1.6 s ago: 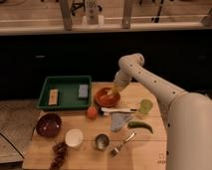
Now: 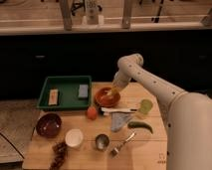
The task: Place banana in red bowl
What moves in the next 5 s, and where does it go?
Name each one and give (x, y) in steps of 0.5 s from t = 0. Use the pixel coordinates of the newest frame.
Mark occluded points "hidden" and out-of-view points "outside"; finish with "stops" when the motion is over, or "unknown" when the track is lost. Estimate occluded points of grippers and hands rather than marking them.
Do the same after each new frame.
yellow banana: (113, 91) (112, 91) (108, 94) stops

